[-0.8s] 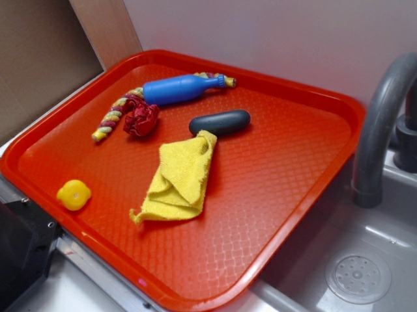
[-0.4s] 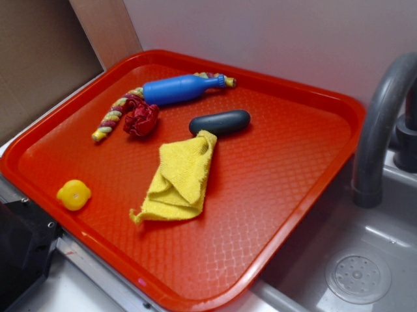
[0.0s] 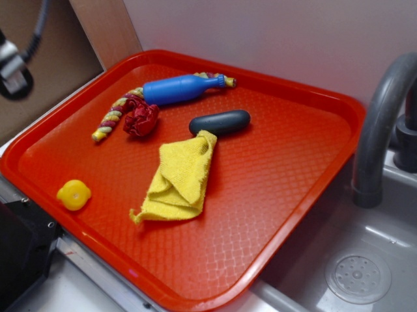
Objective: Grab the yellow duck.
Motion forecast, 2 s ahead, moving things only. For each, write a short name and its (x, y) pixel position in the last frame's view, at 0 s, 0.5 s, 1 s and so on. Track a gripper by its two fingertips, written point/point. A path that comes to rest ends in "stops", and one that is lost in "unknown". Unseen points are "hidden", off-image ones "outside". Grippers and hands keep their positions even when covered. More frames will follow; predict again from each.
robot's right gripper: outside/(22, 76) (34, 111)/(65, 133) (52, 137)/(82, 162) (70, 166)/(95, 192) (77, 183)/(99, 209)

